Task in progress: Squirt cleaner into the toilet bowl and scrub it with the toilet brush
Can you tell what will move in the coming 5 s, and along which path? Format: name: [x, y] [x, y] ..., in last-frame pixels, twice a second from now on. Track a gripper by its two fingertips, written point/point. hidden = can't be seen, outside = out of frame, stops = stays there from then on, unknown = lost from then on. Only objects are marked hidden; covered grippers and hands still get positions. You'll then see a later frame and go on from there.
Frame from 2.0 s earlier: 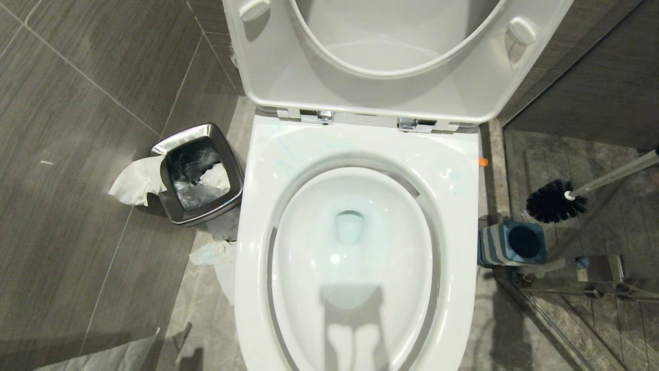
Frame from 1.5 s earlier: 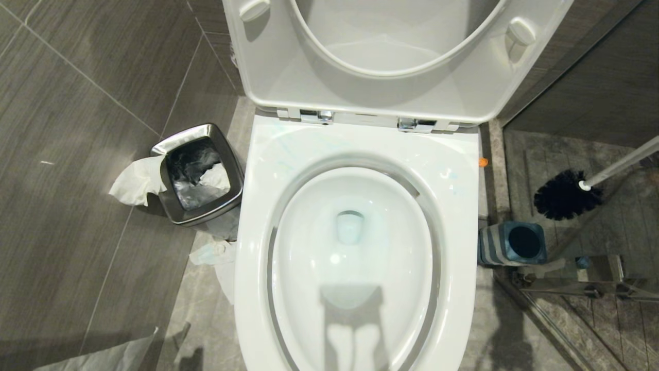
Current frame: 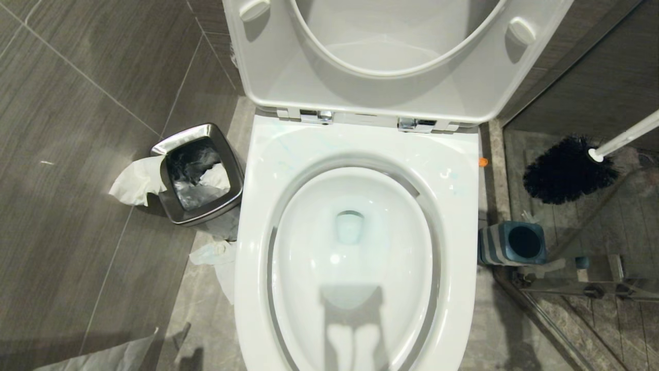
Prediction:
toilet brush with black bristles and white handle: [617, 147] [619, 145] [616, 136] [609, 126] [584, 117] [532, 112] [453, 129] [410, 162] [391, 187] [378, 206] [366, 220]
robot's right gripper: outside outside outside outside outside outside [478, 74]/[487, 75] [416, 122]/[424, 122] [383, 162]/[392, 161] [380, 181]/[388, 179] [366, 187]/[374, 186]

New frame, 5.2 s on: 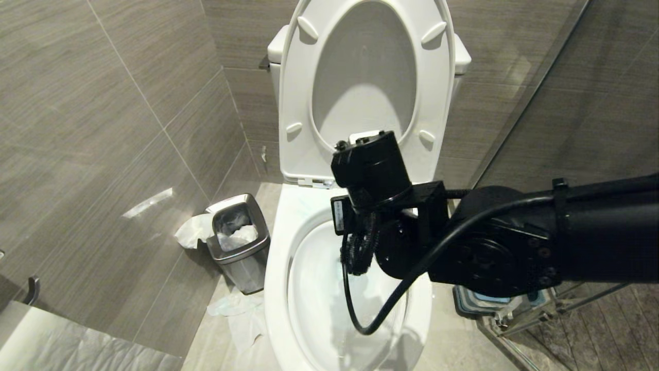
robot's right gripper: [358, 196]/[365, 195] [348, 211]/[355, 210] [349, 217]/[355, 216] [350, 222]/[356, 222] [355, 197]/[361, 197] [366, 173]/[373, 173] [351, 207]/[357, 207] [351, 223]/[357, 223] [346, 207]/[352, 206] [325, 207]/[330, 207] [321, 223]/[328, 222]

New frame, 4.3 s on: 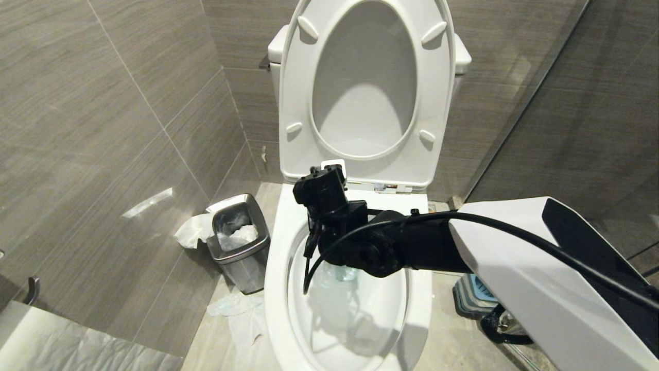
toilet brush with black bristles and white handle: hidden hidden hidden [374, 249] [354, 240] [333, 230] [321, 236] [340, 268] [375, 262] [399, 253] [395, 242]
robot's right gripper: [335, 202]/[340, 202] [315, 216]/[322, 215] [351, 242]/[358, 241] [386, 208]/[393, 208] [371, 181]/[377, 181] [336, 183]/[342, 183] [318, 200]/[325, 199] [343, 231]/[351, 231] [383, 231]/[391, 231] [412, 223]/[420, 224] [404, 210]/[411, 211]

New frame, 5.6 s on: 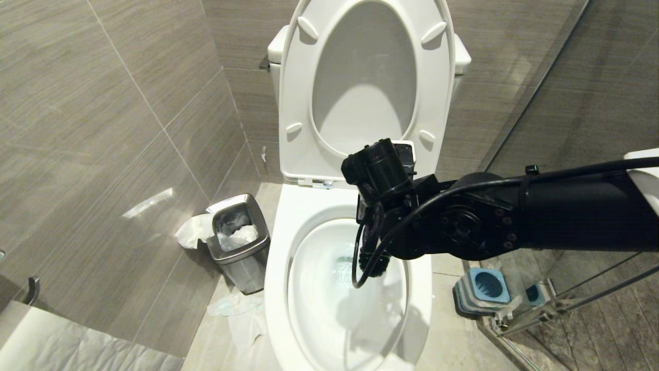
toilet brush with black bristles and white handle: [381, 229] [359, 215] hidden hidden hidden hidden [388, 243] [369, 232] hidden hidden hidden
robot's right gripper: [386, 199]/[392, 200] [359, 183]/[366, 183] [321, 196]/[328, 196] [313, 221]/[321, 221] [341, 243]/[349, 242] [386, 237]/[394, 237] [395, 214]/[403, 214] [372, 203]/[378, 204] [333, 197]/[340, 197] [304, 223]/[311, 223] [325, 255]/[333, 254]

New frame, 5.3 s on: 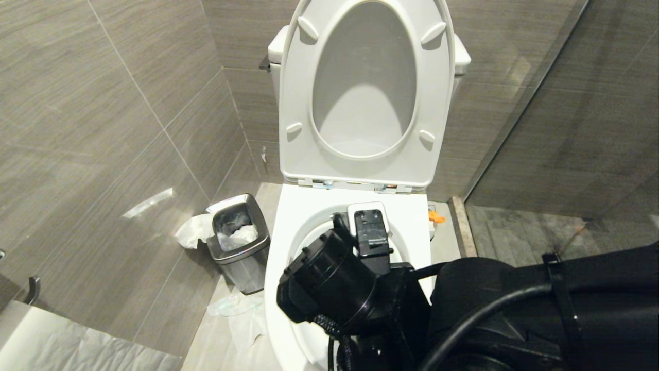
robot's right gripper: [358, 261]/[366, 260] [388, 234]/[396, 235] [371, 226]/[378, 227] [362, 229]/[369, 229] [356, 204]/[362, 205] [351, 202]/[358, 202] [345, 214]/[351, 215] [360, 204]/[367, 204] [362, 218]/[369, 217] [337, 213]/[343, 211] [328, 221]/[334, 219]

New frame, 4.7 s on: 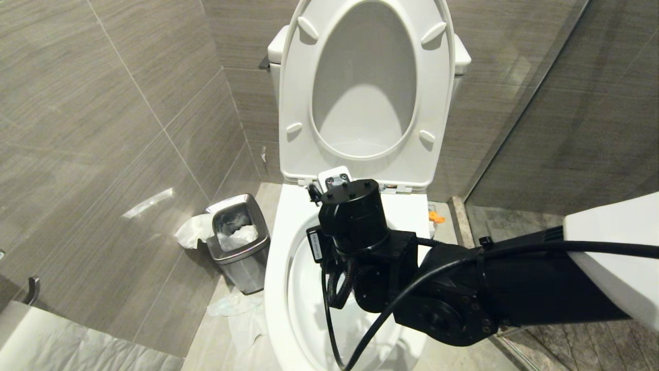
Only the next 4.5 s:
toilet brush with black bristles and white handle: hidden hidden hidden hidden hidden hidden [376, 246] [358, 262] hidden [364, 235]
robot's right gripper: [330, 216]/[337, 214] [331, 216]/[337, 214] [347, 212]/[353, 210] [348, 236]/[355, 234] [329, 221]/[335, 219] [348, 202]/[355, 201] [374, 221]/[380, 219] [347, 246]/[354, 243] [324, 220]/[330, 218] [356, 205]/[363, 204]

